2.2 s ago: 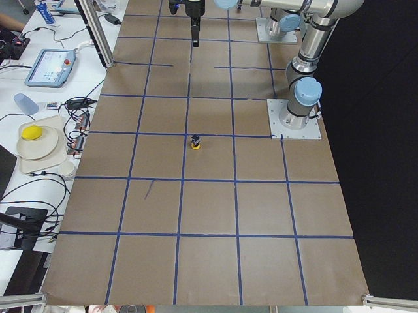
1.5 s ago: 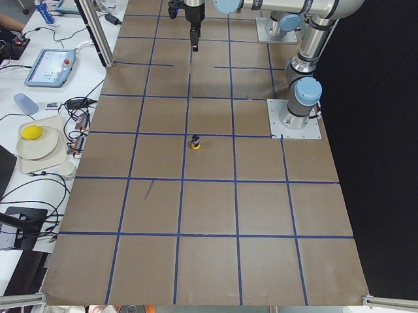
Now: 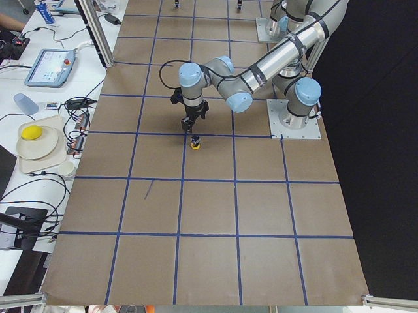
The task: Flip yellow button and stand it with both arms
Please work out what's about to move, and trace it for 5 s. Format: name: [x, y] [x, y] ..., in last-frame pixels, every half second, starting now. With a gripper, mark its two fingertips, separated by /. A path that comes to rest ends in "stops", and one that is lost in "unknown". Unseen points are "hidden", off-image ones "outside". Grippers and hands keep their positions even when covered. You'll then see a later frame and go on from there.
yellow and black push button: [195, 142] [195, 142] [195, 138] [195, 125] [194, 113] [194, 90] hidden hidden [193, 7] hidden hidden
robot's left gripper: [191, 133]/[203, 120] [188, 144]/[201, 132] [188, 147]/[200, 135] [192, 145]/[199, 139] [192, 135]/[197, 130] [193, 92]/[196, 84] [193, 52]/[194, 43] [194, 27]/[193, 19] [195, 11]/[194, 3] [194, 4]/outside [195, 3]/outside

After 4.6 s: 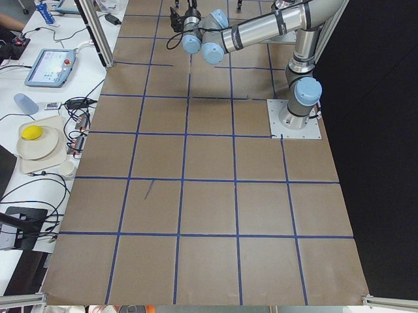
robot's left gripper: [195, 4]/outside [195, 3]/outside [195, 3]/outside [195, 3]/outside [196, 3]/outside [197, 5]/outside [200, 17]/[198, 1] [199, 36]/[199, 20] [193, 56]/[194, 42] [188, 59]/[191, 46] [187, 54]/[191, 42]

